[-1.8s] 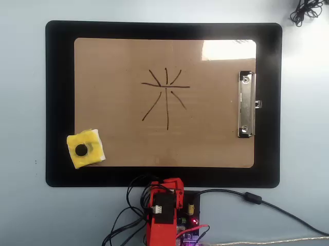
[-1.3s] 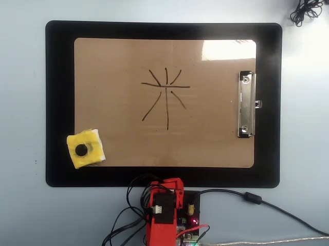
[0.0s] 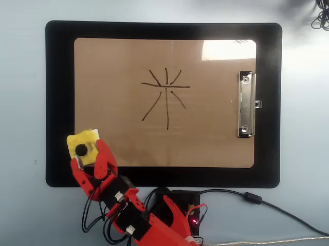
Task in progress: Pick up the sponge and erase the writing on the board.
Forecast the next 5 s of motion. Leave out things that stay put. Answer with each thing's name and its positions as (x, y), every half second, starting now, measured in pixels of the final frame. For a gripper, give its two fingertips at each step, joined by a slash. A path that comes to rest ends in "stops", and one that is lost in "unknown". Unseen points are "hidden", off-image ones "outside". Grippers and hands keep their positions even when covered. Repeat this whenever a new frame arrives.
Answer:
yellow sponge with black knob: (86, 149) (86, 149) (86, 149) (88, 146) (140, 139) (171, 135) (180, 121) (186, 111) (180, 117) (173, 123) (169, 128)
red robot gripper: (76, 157)/(99, 140) (65, 157)/(79, 139) (71, 155)/(84, 137) (78, 147)/(86, 135) (133, 134)/(144, 131) (165, 127)/(179, 127) (175, 111)/(187, 112) (184, 99)/(194, 101) (177, 105)/(187, 106) (171, 111)/(180, 112) (166, 115)/(175, 116)

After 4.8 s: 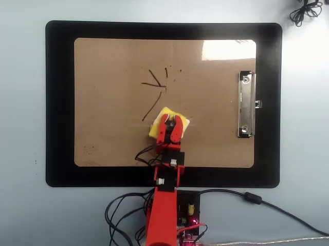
yellow sponge with black knob: (169, 127) (168, 130) (166, 134) (166, 138) (164, 125) (150, 112) (143, 121) (141, 102) (156, 109) (156, 100) (156, 94)
red robot gripper: (167, 114)/(175, 115) (165, 117)/(174, 118) (163, 120)/(172, 120) (163, 124)/(172, 124) (161, 113)/(169, 113) (145, 99)/(153, 99) (137, 109)/(145, 107) (135, 89)/(144, 88) (152, 96)/(160, 96) (152, 87)/(160, 87) (151, 81)/(160, 80)

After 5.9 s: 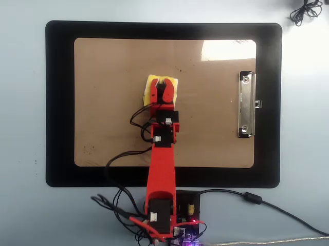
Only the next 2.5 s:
yellow sponge with black knob: (161, 92) (163, 84) (166, 76) (114, 113) (91, 144) (99, 148)
red robot gripper: (157, 79)/(165, 79) (160, 71)/(168, 71) (162, 63)/(171, 63) (105, 100)/(114, 98) (77, 135)/(89, 128) (97, 145)/(118, 136)

